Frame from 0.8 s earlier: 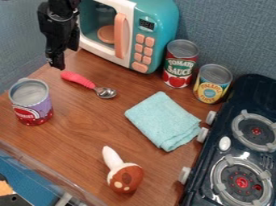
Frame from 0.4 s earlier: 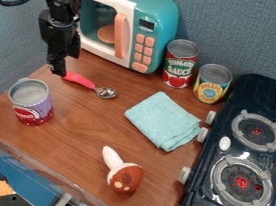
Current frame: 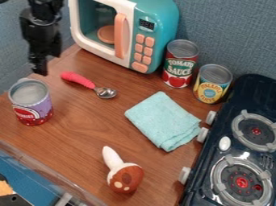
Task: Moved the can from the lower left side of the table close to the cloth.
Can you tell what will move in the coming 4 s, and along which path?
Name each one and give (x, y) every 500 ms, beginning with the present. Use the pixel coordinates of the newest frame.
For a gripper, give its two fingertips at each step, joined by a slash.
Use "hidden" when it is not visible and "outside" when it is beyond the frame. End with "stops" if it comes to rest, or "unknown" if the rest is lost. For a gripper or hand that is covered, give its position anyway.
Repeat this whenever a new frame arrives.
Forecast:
purple and red can: (31, 102) (31, 102) (31, 103) (41, 109) (63, 119) (91, 125) (112, 128) (119, 129) (120, 130)
black robot gripper: (44, 75)/(57, 57) (19, 87)/(35, 69) (4, 103)/(22, 83) (16, 115)/(35, 93) (39, 124)/(58, 101) (67, 130)/(84, 106) (89, 133)/(105, 109) (89, 123)/(105, 100) (82, 112)/(99, 91)

